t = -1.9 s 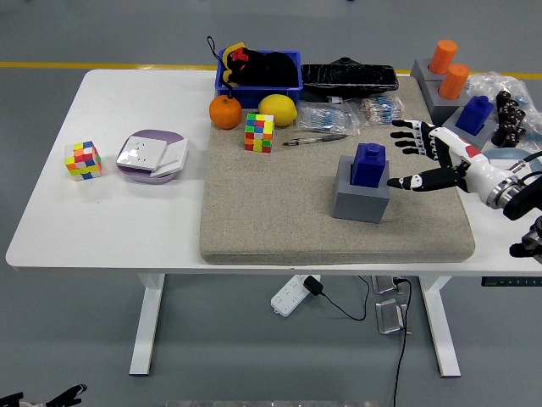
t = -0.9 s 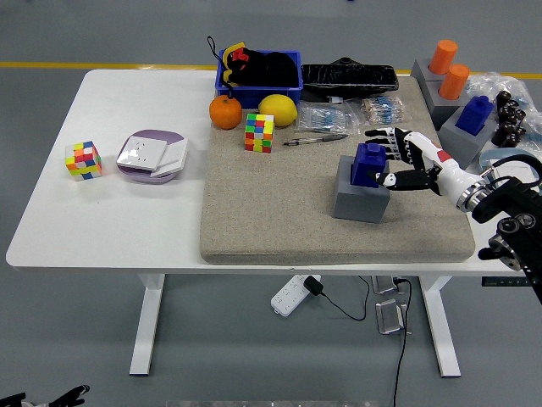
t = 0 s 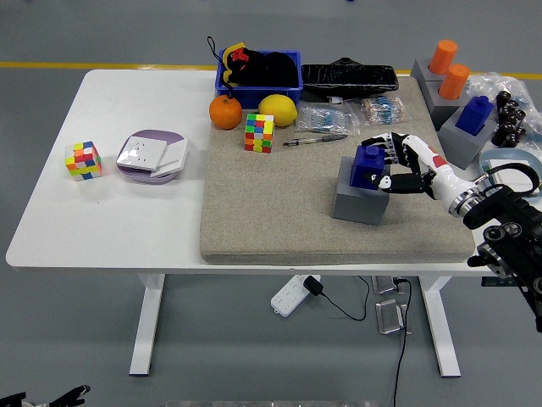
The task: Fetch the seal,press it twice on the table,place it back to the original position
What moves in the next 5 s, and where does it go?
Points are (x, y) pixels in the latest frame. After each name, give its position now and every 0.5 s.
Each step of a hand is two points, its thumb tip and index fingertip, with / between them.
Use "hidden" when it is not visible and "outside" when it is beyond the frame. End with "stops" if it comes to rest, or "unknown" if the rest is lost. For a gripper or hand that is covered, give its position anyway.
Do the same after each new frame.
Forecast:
dark blue block seal: (368, 168) (369, 153) (412, 161) (436, 172) (432, 188) (428, 203) (424, 176) (391, 146) (373, 155) (366, 164) (368, 164)
right robot hand: (365, 177)/(362, 143) (366, 159)/(366, 125) (408, 167)/(409, 133) (432, 178)/(435, 145) (429, 195)/(431, 163) (424, 208)/(427, 178) (421, 181)/(424, 149) (387, 154)/(389, 118) (370, 163)/(369, 128) (362, 170)/(360, 137) (366, 169)/(364, 136)
left robot hand: (89, 388)/(25, 395) (88, 389)/(24, 395) (89, 394)/(25, 400) (91, 399)/(28, 404) (94, 403)/(30, 405) (94, 403)/(30, 405) (95, 400)/(30, 404) stops

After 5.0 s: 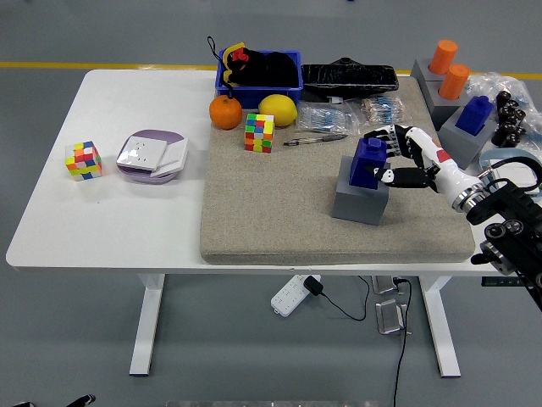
right robot hand: (366, 169)/(364, 136) (370, 170)/(368, 137) (372, 170)/(369, 136) (371, 171)/(368, 139) (367, 175)/(364, 143) (363, 180)/(361, 145) (361, 187)/(361, 138) (360, 186)/(364, 129) (373, 179)/(381, 123) (424, 168)/(440, 114) (498, 147)/(514, 98)

